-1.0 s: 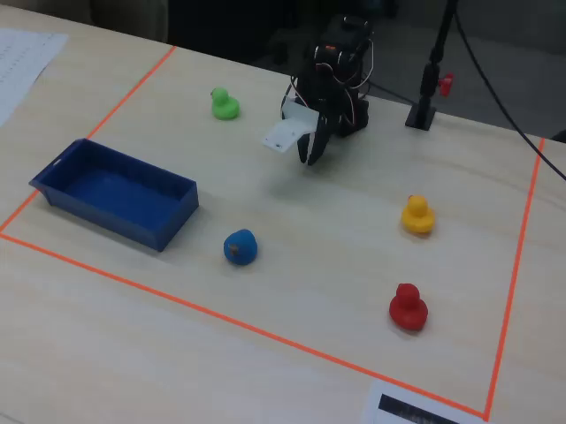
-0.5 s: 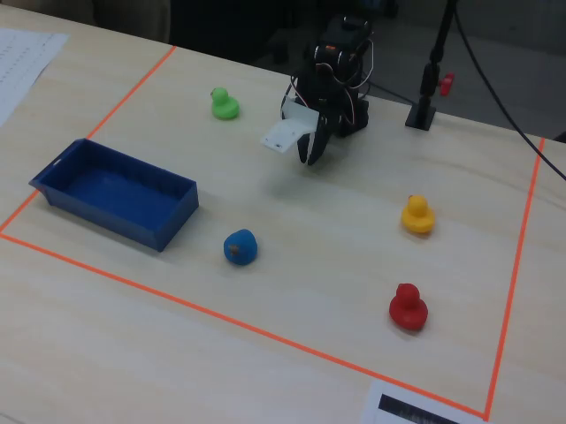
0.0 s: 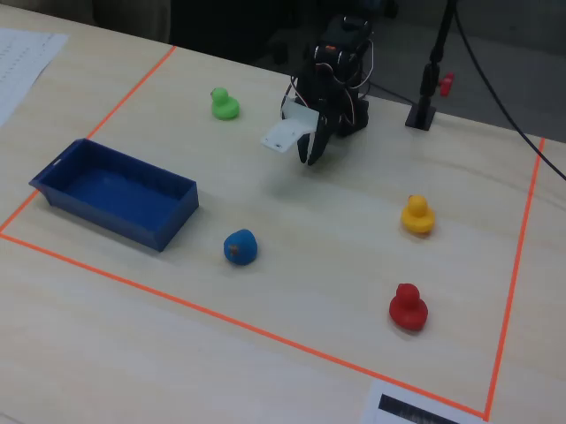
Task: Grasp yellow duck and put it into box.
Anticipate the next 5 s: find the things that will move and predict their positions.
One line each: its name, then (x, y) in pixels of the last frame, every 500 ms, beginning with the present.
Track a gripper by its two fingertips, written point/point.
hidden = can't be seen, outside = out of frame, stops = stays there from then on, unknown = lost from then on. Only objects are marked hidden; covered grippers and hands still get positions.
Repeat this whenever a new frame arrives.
yellow rubber duck: (417, 216) (417, 216) (417, 216) (417, 216) (417, 216) (417, 216) (417, 216) (417, 216) (418, 217) (420, 219) (375, 193)
black robot gripper: (303, 163)/(310, 164) (303, 163)/(310, 164) (304, 140)/(313, 141) (325, 128)/(354, 129) (371, 147)/(426, 151) (388, 172)/(447, 179) (388, 189)/(443, 199) (397, 196)/(448, 207) (404, 203)/(453, 211) (403, 213)/(442, 221) (361, 187)/(382, 195)

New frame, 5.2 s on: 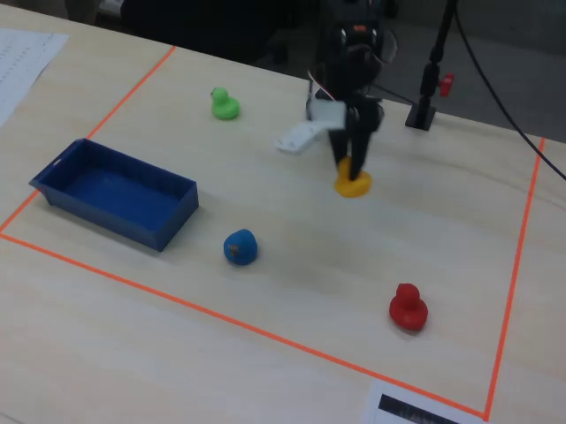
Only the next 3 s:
yellow rubber duck: (353, 179) (267, 188) (181, 196) (165, 201) stops
black robot gripper: (341, 173)/(353, 180) (258, 176)/(267, 184) (176, 179)/(182, 187) (235, 169)/(240, 174) (309, 159)/(316, 162) (306, 164)/(318, 170) (306, 164)/(318, 170)

